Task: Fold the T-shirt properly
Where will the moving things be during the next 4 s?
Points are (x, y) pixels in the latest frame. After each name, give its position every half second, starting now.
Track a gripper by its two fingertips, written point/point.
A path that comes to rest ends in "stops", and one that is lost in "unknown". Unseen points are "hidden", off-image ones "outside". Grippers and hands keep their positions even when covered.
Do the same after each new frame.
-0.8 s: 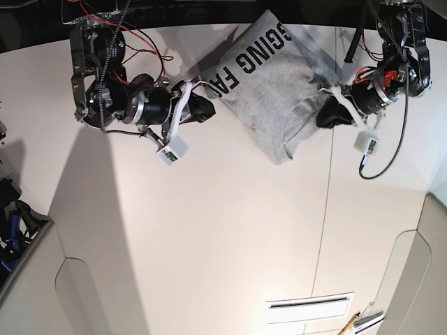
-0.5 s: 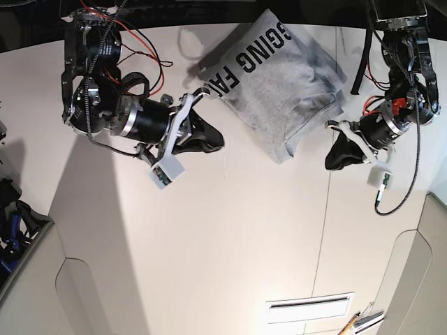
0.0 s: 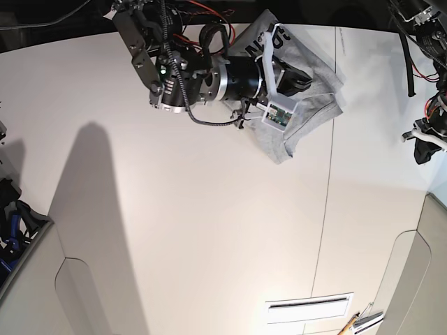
gray printed T-shirt: (274, 85) (274, 85) (159, 133) (117, 141) (95, 138) (72, 135) stops
robot's left gripper: (411, 163)/(411, 163) (409, 149)/(408, 149) (408, 150)/(408, 150) (408, 150)/(407, 150) (411, 155)/(410, 155) (407, 86)/(406, 86) outside outside outside
robot's right gripper: (302, 89)/(302, 89) (273, 79)/(273, 79) (160, 132)/(160, 132) (81, 137)/(81, 137) (74, 200)/(74, 200) (78, 85)/(78, 85) outside outside outside

